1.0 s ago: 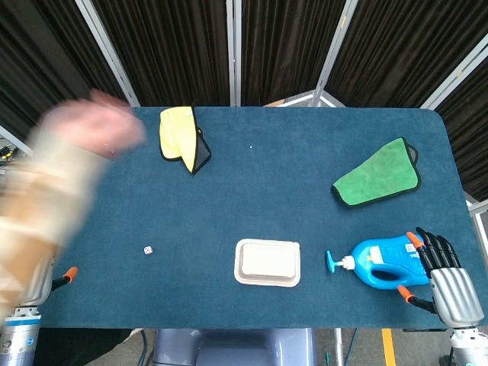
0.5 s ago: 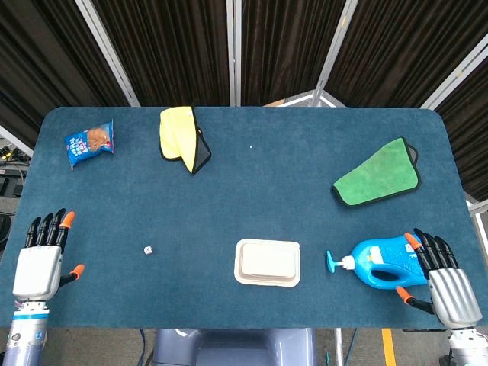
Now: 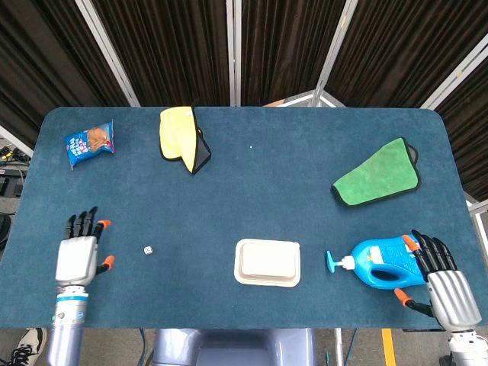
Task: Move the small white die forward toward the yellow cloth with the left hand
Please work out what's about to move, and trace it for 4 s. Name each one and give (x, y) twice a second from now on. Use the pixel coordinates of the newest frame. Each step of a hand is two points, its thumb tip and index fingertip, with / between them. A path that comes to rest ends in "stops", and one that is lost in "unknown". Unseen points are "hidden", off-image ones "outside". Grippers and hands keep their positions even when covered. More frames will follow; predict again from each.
small white die: (148, 250) (148, 250) (148, 250) (148, 250) (148, 248) (158, 234) (179, 213) (183, 197) (166, 183)
left robot hand: (112, 257)/(109, 223) (138, 255)/(138, 235) (145, 256)/(145, 239) (149, 256)/(150, 242) (149, 251)/(151, 243) (159, 239)/(163, 230) (170, 225)/(174, 205) (146, 242)/(147, 201) (112, 261)/(109, 213)

